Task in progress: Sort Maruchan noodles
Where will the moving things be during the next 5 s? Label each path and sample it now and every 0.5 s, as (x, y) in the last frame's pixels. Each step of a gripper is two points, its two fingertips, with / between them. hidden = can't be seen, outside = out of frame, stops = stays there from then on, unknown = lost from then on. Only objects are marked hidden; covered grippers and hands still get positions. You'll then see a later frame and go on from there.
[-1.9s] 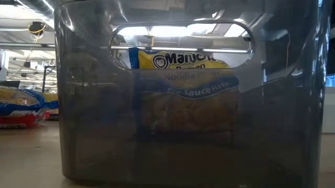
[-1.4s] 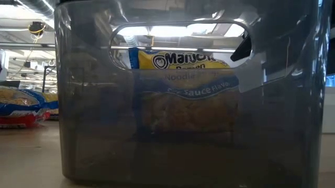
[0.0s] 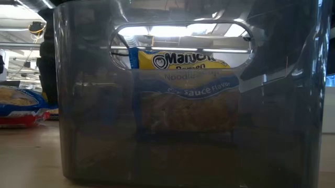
blue and yellow ramen packet: (20, 101) (43, 94) hidden (134, 47) (152, 49) (156, 48) (156, 45) (172, 34) (193, 22) (203, 14) (199, 12)
left gripper: (50, 105)/(64, 104) (62, 91)/(74, 90) (86, 70)/(96, 69) (132, 34)/(142, 33) (144, 31)/(155, 30) (144, 24)/(160, 22) (123, 15)/(149, 10) outside outside outside outside
right gripper: (251, 63)/(256, 55) (241, 63)/(248, 53) (229, 57)/(238, 42) (198, 47)/(220, 32) (176, 50)/(189, 40) (159, 46)/(173, 52) (158, 46)/(166, 52) (174, 35)/(181, 40) (195, 21)/(201, 26) (205, 12)/(212, 17) (205, 10)/(213, 16)

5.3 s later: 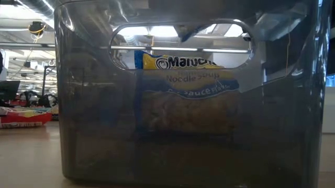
translucent gray plastic bin: (192, 91) (192, 91) (188, 91) (156, 92) (136, 93) (128, 93) (120, 94) (121, 94) (122, 94) (134, 94) (149, 93)
blue and yellow ramen packet: (186, 96) (186, 96) (186, 96) (179, 96) (174, 96) (164, 95) (152, 94) (152, 94) (152, 94) (158, 94) (165, 94)
blue and yellow ramen packet: (198, 11) hidden hidden (177, 50) (166, 62) (160, 72) (154, 84) (155, 84) (155, 84) (164, 86) (175, 88)
left gripper: outside outside outside (156, 34)/(165, 31) (146, 53)/(155, 49) (142, 63)/(151, 58) (138, 72)/(147, 68) (138, 72)/(148, 68) (139, 72)/(148, 68) (146, 75)/(154, 71) (155, 78)/(162, 74)
right gripper: (205, 9)/(215, 15) (236, 25)/(247, 15) (256, 40)/(270, 19) (258, 47)/(274, 22) (258, 48)/(273, 22) (257, 52)/(273, 29) (256, 57)/(273, 36) (245, 40)/(266, 44) (217, 64)/(230, 53) (218, 70)/(228, 56) (227, 70)/(237, 57)

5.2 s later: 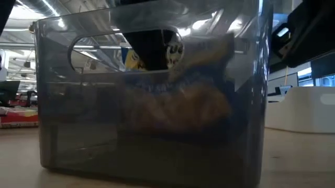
translucent gray plastic bin: (155, 93) (175, 95) (183, 96) stops
blue and yellow ramen packet: (169, 95) (177, 95) (181, 96) stops
blue and yellow ramen packet: (179, 89) (187, 93) (190, 95) stops
blue and yellow ramen packet: hidden (69, 110) (69, 110) (69, 110) (69, 110) (69, 110) (69, 110) (69, 110) (70, 110) (74, 109) (84, 102)
left gripper: (158, 79)/(165, 75) (171, 85)/(175, 80) (158, 66)/(165, 61) (128, 31)/(141, 26) (101, 51)/(117, 48) (105, 69)/(125, 67) (97, 88)/(121, 85) (91, 103)/(116, 101) (91, 111)/(108, 109) (93, 111)/(103, 109) (98, 99)/(107, 98)
right gripper: (230, 70)/(241, 57) (242, 74)/(250, 61) (249, 71)/(256, 59) (254, 63)/(259, 52) (243, 65)/(257, 57) (247, 76)/(263, 72) (265, 114)/(279, 110) (269, 118)/(282, 114) (268, 114)/(282, 111) (268, 112)/(281, 108) (265, 102)/(279, 99)

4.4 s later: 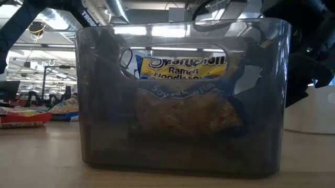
blue and yellow ramen packet: (72, 110) (81, 106) (94, 84) (93, 62) (111, 43) (129, 24) (139, 11) (146, 8) (163, 5) (192, 3) (215, 1)
left gripper: (93, 112)/(102, 111) (97, 104)/(106, 103) (103, 78)/(111, 77) (99, 52)/(108, 51) (109, 33)/(118, 32) (118, 14)/(127, 12) (125, 2)/(134, 0) outside outside outside (181, 0)/(186, 0)
right gripper: (268, 113)/(282, 109) (266, 107)/(280, 103) (259, 84)/(275, 83) (233, 55)/(246, 50) (200, 35)/(214, 35) (167, 16)/(183, 21) (150, 8)/(161, 18) (152, 16)/(158, 18) (173, 11)/(179, 14) (202, 5)/(208, 7) (225, 0)/(231, 2)

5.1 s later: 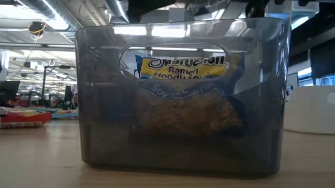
blue and yellow ramen packet: hidden hidden hidden (195, 0) (189, 1) (179, 4) (175, 5) (173, 5) (186, 3) (188, 15) (182, 41)
left gripper: outside outside outside (181, 1)/(183, 0) (176, 1)/(177, 0) (168, 2)/(166, 0) (166, 2)/(163, 0) (166, 3)/(162, 0) (156, 2)/(153, 0) (109, 34)/(119, 28) (84, 58)/(101, 48)
right gripper: outside outside outside (216, 3)/(223, 15) outside outside outside outside outside (181, 5)/(191, 1) (181, 27)/(192, 22)

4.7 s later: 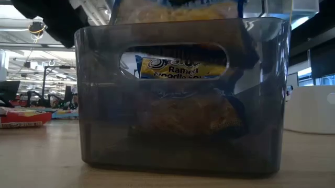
translucent gray plastic bin: (183, 96) (177, 97) (170, 98) (160, 99) (155, 100) stops
blue and yellow ramen packet: (183, 23) (182, 52) (178, 77) (165, 87) (161, 91) stops
left gripper: (83, 56)/(100, 46) (85, 59)/(101, 49) (87, 62)/(103, 53) (90, 64)/(109, 55) (96, 66)/(115, 56) (107, 67)/(124, 58) (116, 70)/(130, 64) (115, 76)/(127, 72) (120, 78)/(131, 75) stops
right gripper: (181, 5)/(191, 1) (181, 41)/(192, 36) (177, 71)/(189, 65) (161, 77)/(174, 71) (162, 57)/(176, 52) (187, 35)/(205, 33) (216, 64)/(233, 65) (226, 91)/(242, 93) (233, 104)/(251, 106) (234, 112)/(246, 112) (239, 110)/(246, 110)

